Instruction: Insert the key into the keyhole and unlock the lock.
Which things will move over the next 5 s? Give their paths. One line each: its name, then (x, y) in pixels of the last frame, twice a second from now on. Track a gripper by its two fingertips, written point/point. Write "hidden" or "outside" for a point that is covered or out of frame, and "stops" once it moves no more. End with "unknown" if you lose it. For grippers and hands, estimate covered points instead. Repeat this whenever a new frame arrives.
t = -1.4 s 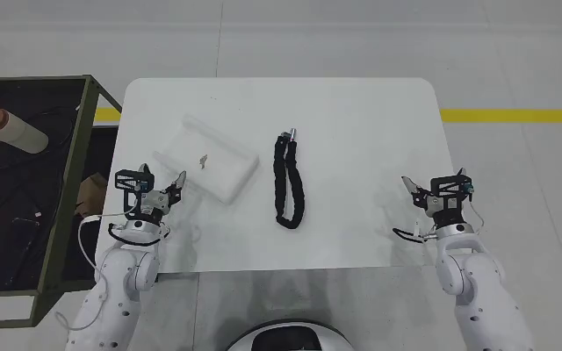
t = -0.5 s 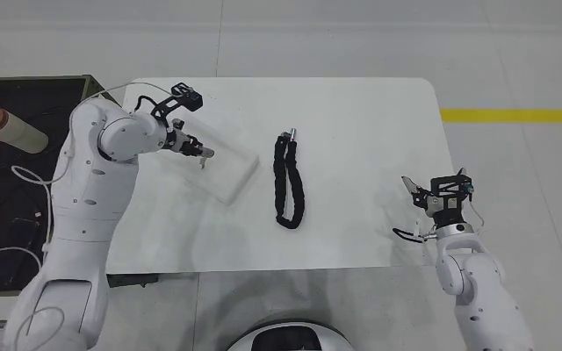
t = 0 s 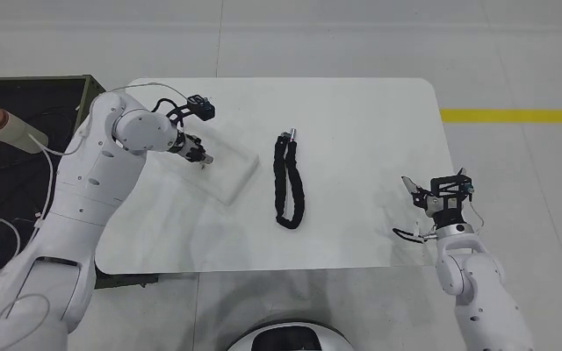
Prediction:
small silver key: (203, 161) (199, 147) (195, 133) (191, 122) stops
robot's left gripper: (194, 146)/(213, 162) (203, 160)/(204, 160) (199, 143)/(199, 144) (181, 117)/(181, 117) stops
robot's right gripper: (403, 177)/(462, 171) (403, 177)/(462, 171) (403, 177)/(462, 171) (403, 177)/(462, 171) (403, 177)/(462, 171) (326, 172)/(377, 153) (270, 160)/(316, 146) (271, 161)/(317, 147) (272, 153)/(319, 143) (285, 148)/(300, 145) (285, 151)/(304, 146)

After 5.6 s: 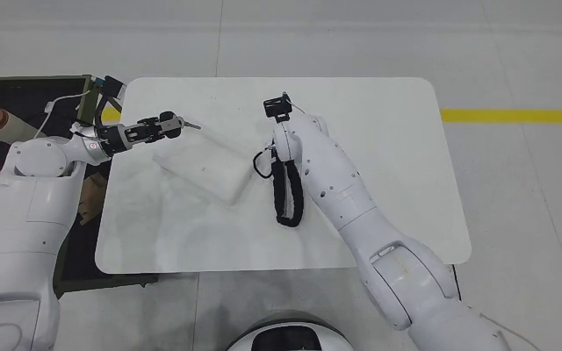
small silver key: (189, 125) (189, 125) (189, 125) (189, 125) (189, 125) (195, 125) (202, 125) (208, 131) (214, 137) (219, 143) (220, 144)
black sleeved chain lock: (288, 176) (289, 160) (286, 157) (281, 148) (283, 149) (275, 160) (264, 174) (257, 176) (250, 179) stops
robot's left gripper: (181, 121)/(181, 121) (181, 121)/(181, 121) (181, 121)/(181, 121) (181, 121)/(181, 121) (181, 121)/(181, 121) (181, 121)/(181, 121) (193, 124)/(193, 124) (201, 132)/(200, 132) (209, 141)/(209, 141) stops
robot's right gripper: (290, 145)/(290, 145) (302, 123)/(302, 123) (291, 119)/(292, 119) (296, 118)/(296, 118) (295, 125)/(295, 125) (322, 124)/(321, 124) (274, 152)/(274, 152) (262, 162)/(262, 162) (257, 158)/(257, 157) stops

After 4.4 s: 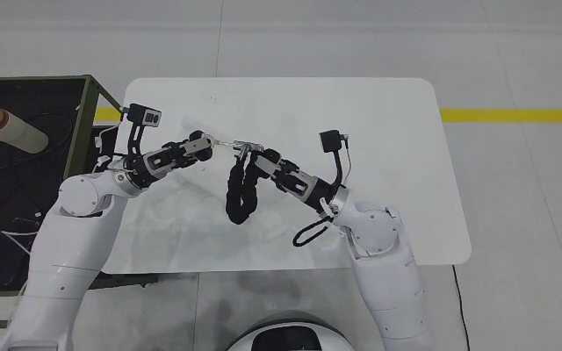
small silver key: (219, 142) (219, 144) (220, 146) (218, 147) (215, 149) (215, 155) (218, 161) (220, 162) (220, 163) (220, 164) (218, 169)
black sleeved chain lock: (244, 181) (247, 180) (250, 179) (252, 180) (255, 182) (254, 187) (252, 191) (251, 194) (248, 195) (244, 197) (244, 201)
robot's left gripper: (210, 140)/(210, 140) (212, 142)/(211, 142) (211, 142)/(211, 142) (213, 146)/(213, 146) (212, 146)/(211, 146) (206, 152)/(206, 152) (212, 164)/(212, 164) (212, 162)/(212, 162) (213, 163)/(213, 163) (215, 165)/(214, 165) (216, 173)/(216, 173)
robot's right gripper: (256, 159)/(256, 159) (255, 161)/(255, 160) (258, 160)/(258, 160) (257, 163)/(257, 163) (258, 162)/(258, 162) (263, 166)/(263, 165) (259, 174)/(259, 174) (258, 174)/(258, 174) (256, 175)/(256, 175) (252, 177)/(252, 177) (250, 182)/(251, 182)

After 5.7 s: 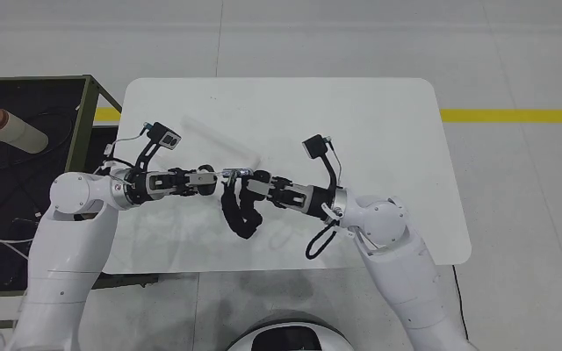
robot's left gripper: (217, 177)/(217, 177) (210, 170)/(188, 163) (212, 170)/(190, 164) (211, 170)/(211, 170) (214, 174)/(214, 174) (216, 176)/(215, 175) (230, 186)/(230, 186) (224, 183)/(224, 184) (211, 162)/(211, 200) (216, 175)/(216, 185) (227, 186)/(227, 187)

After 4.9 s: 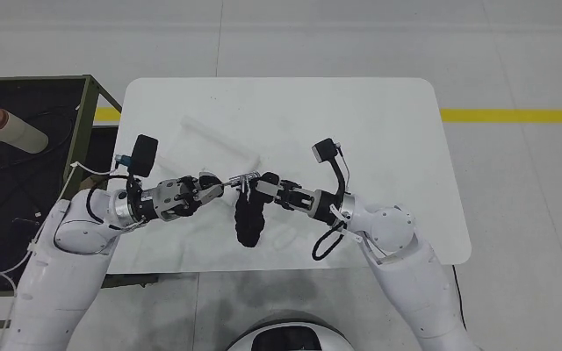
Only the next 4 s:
small silver key: (221, 184) (225, 183) (228, 183) (227, 185) (231, 182) (272, 156) (291, 147) (295, 150) (300, 153)
black sleeved chain lock: (249, 208) (251, 207) (251, 206) (252, 207) (256, 203) (278, 185) (290, 180) (294, 182) (299, 184)
robot's left gripper: (224, 186)/(224, 186) (229, 184)/(229, 185) (234, 184)/(234, 185) (231, 184)/(231, 185) (227, 187)/(227, 188) (207, 159)/(228, 208) (201, 155)/(227, 213) stops
robot's right gripper: (256, 185)/(256, 185) (257, 184)/(257, 184) (259, 183)/(259, 183) (258, 183)/(258, 183) (256, 184)/(256, 185) (285, 162)/(285, 162) (301, 172)/(302, 171) (308, 173)/(309, 172) (292, 174)/(339, 154)

